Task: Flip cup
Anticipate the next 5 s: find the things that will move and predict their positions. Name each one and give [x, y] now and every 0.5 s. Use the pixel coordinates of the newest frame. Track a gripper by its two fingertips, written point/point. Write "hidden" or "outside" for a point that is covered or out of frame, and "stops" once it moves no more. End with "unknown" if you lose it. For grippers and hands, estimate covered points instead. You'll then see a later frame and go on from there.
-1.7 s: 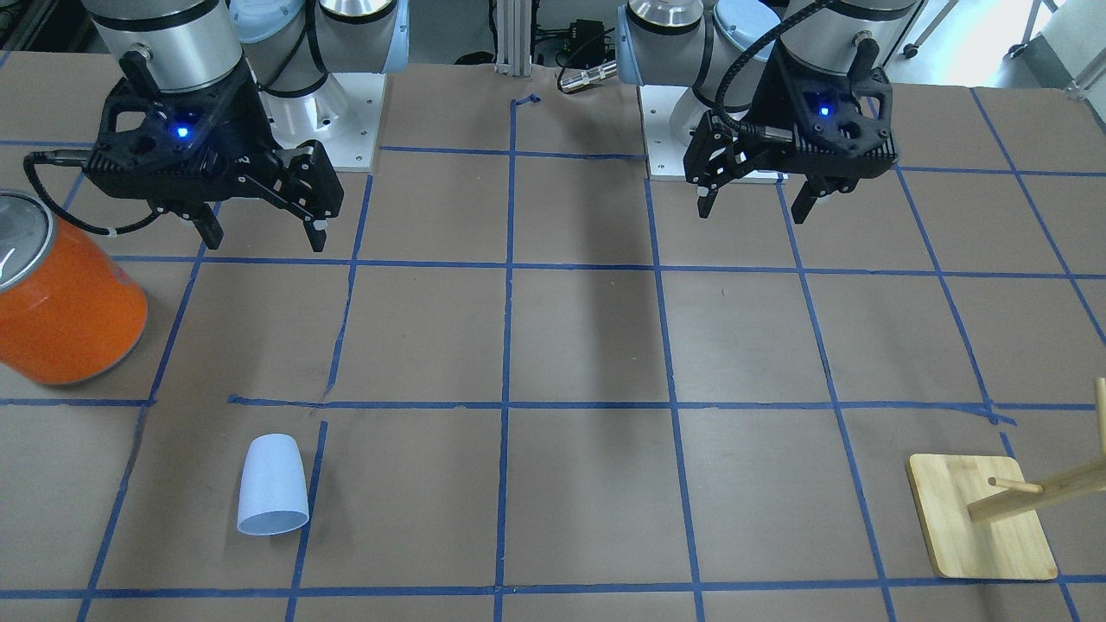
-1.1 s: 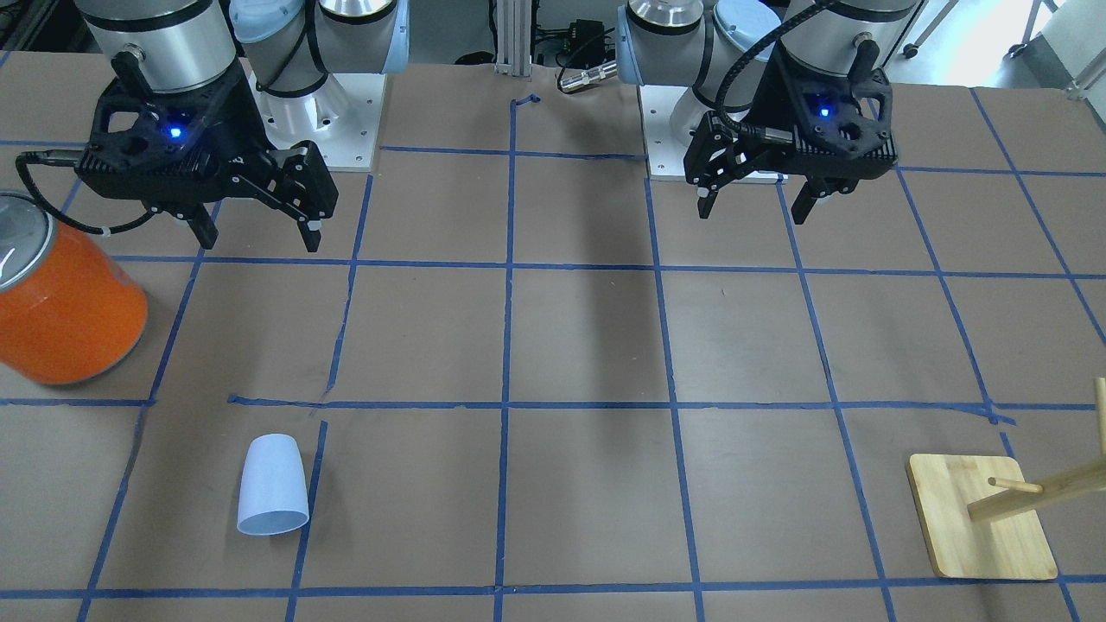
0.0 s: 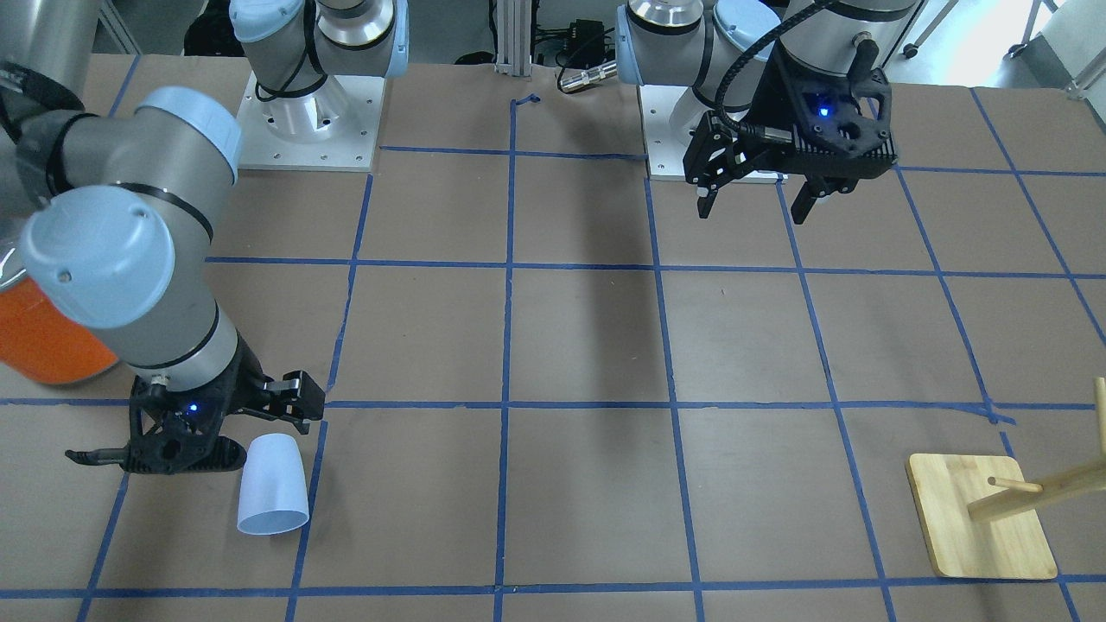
light blue cup: [273, 486] [277, 485] [282, 484] [284, 495] [321, 496] [417, 482] [512, 469] [556, 457] [565, 446] stops
robot's right gripper: [306, 423]/[222, 426] [317, 470]/[242, 478] [320, 482]/[252, 491] [314, 486]/[253, 497] [336, 482]/[278, 516] [425, 475]/[391, 531] [533, 455]/[527, 509] [571, 424]/[579, 473] [563, 404]/[572, 463] [537, 397]/[526, 462] [411, 340]/[353, 405]

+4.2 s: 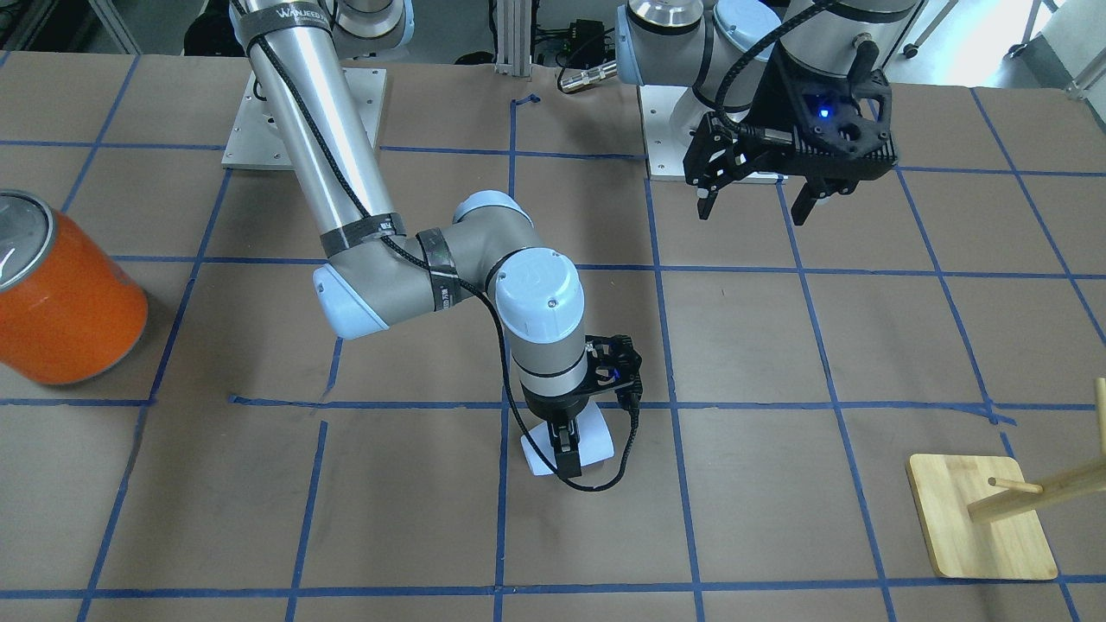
light blue cup: [569, 442] [570, 445] [571, 448] [572, 449] [572, 449] [572, 449] [572, 449] [572, 449] [570, 452] [567, 454] [579, 463]
robot's left gripper: [791, 221]/[705, 216] [791, 223]/[706, 217] [763, 231]/[682, 218] [737, 329]/[671, 312] [712, 405]/[662, 394] [673, 431]/[636, 421] [645, 438]/[614, 426] [628, 439]/[598, 428] [607, 441]/[577, 435] [595, 448]/[573, 446] [576, 449]/[573, 448]
robot's right gripper: [561, 400]/[566, 461] [505, 389]/[479, 456] [360, 304]/[283, 364] [312, 246]/[209, 272] [310, 206]/[210, 208] [312, 205]/[215, 203] stops

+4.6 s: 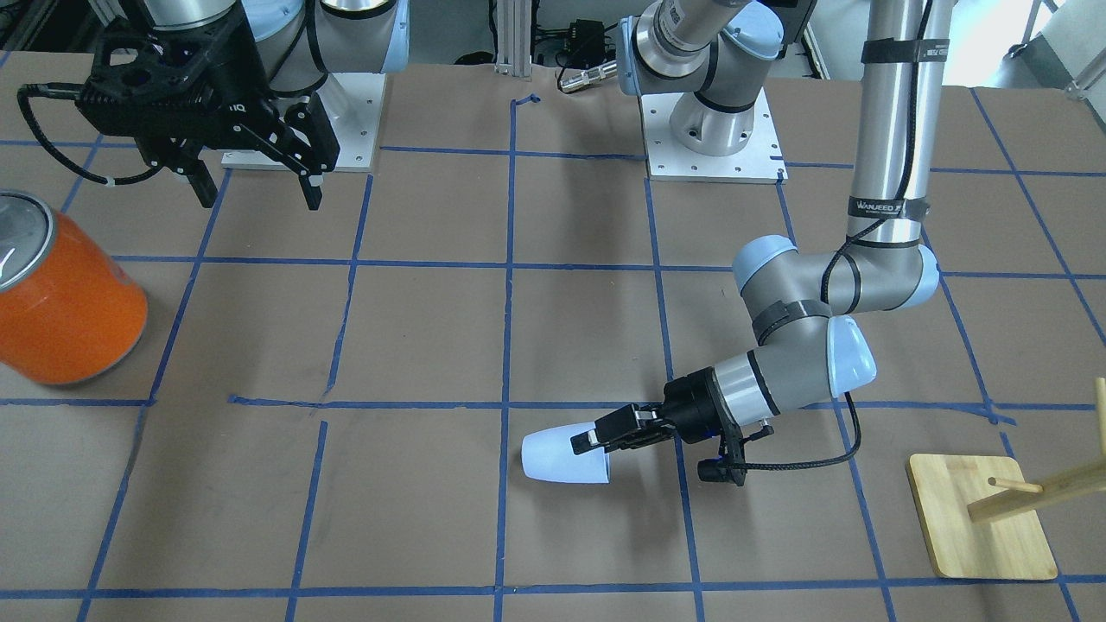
light blue cup: [567, 454] [582, 465] [597, 475] [612, 485] [700, 477] [793, 468] [804, 480] [806, 496] [805, 504] stops
robot's left gripper: [589, 449]/[571, 447] [575, 448]/[573, 448] [579, 455]/[578, 455] [609, 474]/[608, 474] [673, 484]/[670, 484] [768, 465]/[765, 465] [789, 474]/[786, 474] [792, 490]/[789, 490] [788, 500]/[783, 500] [800, 498]/[756, 492] [826, 467]/[750, 457]

